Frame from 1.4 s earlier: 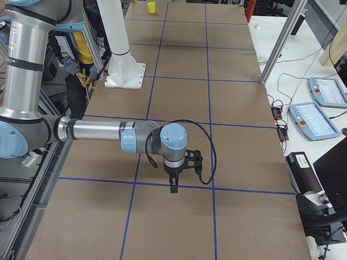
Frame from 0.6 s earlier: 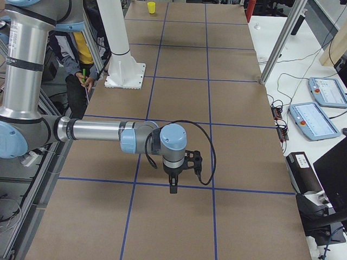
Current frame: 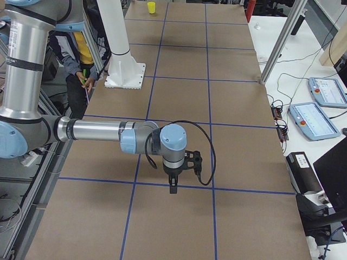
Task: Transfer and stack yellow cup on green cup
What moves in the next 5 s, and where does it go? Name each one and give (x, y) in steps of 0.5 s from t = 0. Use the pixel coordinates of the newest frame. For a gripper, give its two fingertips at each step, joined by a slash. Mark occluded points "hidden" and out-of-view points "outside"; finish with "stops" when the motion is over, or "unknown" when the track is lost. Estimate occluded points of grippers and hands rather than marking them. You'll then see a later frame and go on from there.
robot's left gripper: outside outside outside outside outside outside outside outside outside (158, 2)/(165, 4) (154, 1)/(161, 2)
robot's right gripper: (173, 170)/(174, 190) (173, 171)/(173, 190) (173, 171)/(173, 191) (172, 172)/(172, 191) (172, 172)/(172, 192) (172, 172)/(171, 192) (168, 175)/(167, 194) (167, 175)/(166, 195) (168, 175)/(168, 195) (170, 174)/(170, 194) (172, 173)/(173, 192)

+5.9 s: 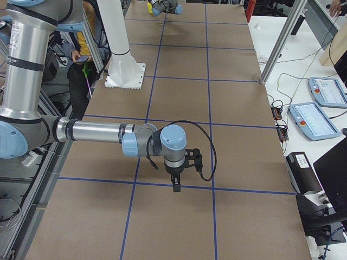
robot's left gripper: (152, 8)/(159, 8) (152, 10)/(158, 9) (151, 9)/(157, 8) (148, 7)/(154, 5) (147, 7)/(152, 5) (147, 8)/(152, 6) (147, 8)/(151, 6) (147, 5)/(151, 4) outside outside outside
robot's right gripper: (175, 169)/(177, 188) (176, 168)/(178, 186) (176, 167)/(179, 186) (176, 167)/(179, 185) (176, 167)/(179, 185) (176, 167)/(179, 185) (176, 167)/(179, 185) (176, 167)/(179, 185) (177, 166)/(180, 184) stops

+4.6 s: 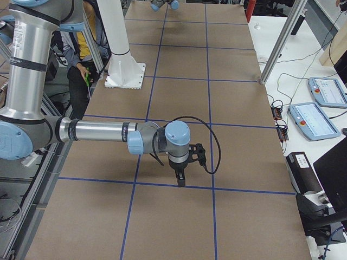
yellow cup: hidden hidden hidden hidden hidden hidden hidden (207, 19) (206, 31) (205, 40) (203, 46)
robot's left gripper: outside outside outside outside outside/(196, 1) (198, 2)/(195, 6) (207, 7)/(202, 10) (209, 23)/(202, 24) (208, 35)/(200, 36) (212, 39)/(203, 40) (210, 42)/(201, 44)
robot's right gripper: (177, 165)/(181, 184) (178, 165)/(182, 183) (179, 166)/(182, 183) (179, 165)/(183, 183) (179, 164)/(182, 182) (179, 161)/(183, 179) (185, 151)/(189, 169) (191, 133)/(195, 151) (203, 104)/(207, 121) (207, 75)/(209, 90) (203, 56)/(204, 70)

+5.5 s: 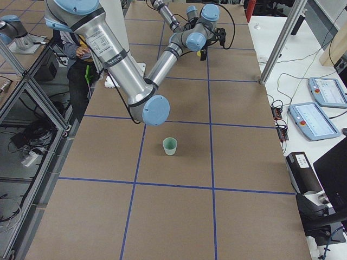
yellow cup: (201, 52) (196, 54) (195, 53) (195, 52) (194, 51) (194, 51) (195, 51) (195, 53) (196, 55) (204, 60) (212, 67)
robot's left gripper: (205, 51)/(196, 53) (201, 55)/(192, 57) (200, 52)/(191, 55) (200, 51)/(190, 54) (199, 52)/(190, 55) (199, 52)/(190, 55) (199, 52)/(190, 55) (198, 52)/(189, 55) (199, 51)/(187, 55) (200, 51)/(187, 54) (205, 52)/(194, 56)
robot's right gripper: (202, 46)/(202, 58) (199, 41)/(199, 53) (197, 43)/(197, 54) (198, 46)/(198, 57) (196, 44)/(197, 55) (194, 50)/(195, 60) (192, 51)/(193, 61) (193, 55)/(193, 57) (196, 57)/(196, 57) (202, 62)/(202, 63) (214, 71)/(214, 71)

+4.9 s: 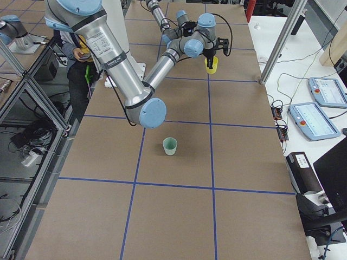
yellow cup: (211, 65) (215, 77) (218, 90) (222, 102) (213, 117) (203, 124) (192, 124) (181, 130) (171, 137) (169, 139) (170, 140)
robot's left gripper: (204, 51)/(192, 55) (211, 51)/(201, 57) (220, 39)/(211, 47) (219, 23)/(213, 31) (213, 1)/(210, 10) outside outside/(193, 0) stops
robot's right gripper: (212, 69)/(212, 69) (221, 80)/(221, 80) (226, 90)/(226, 91) (223, 110)/(223, 111) (216, 126)/(216, 127) (207, 126)/(207, 127) (194, 127)/(194, 127) (178, 133)/(178, 134) (170, 139)/(170, 140) stops

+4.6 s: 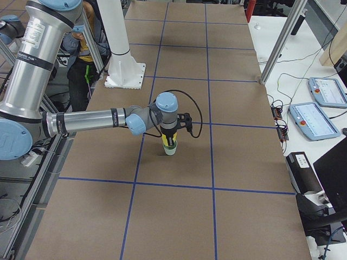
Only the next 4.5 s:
robot's right gripper: (170, 141)/(170, 142) (171, 142)/(171, 143) (173, 142)/(173, 143) (174, 136)/(176, 148) (181, 139)/(184, 154) (178, 157)/(182, 176) (174, 166)/(175, 186) stops

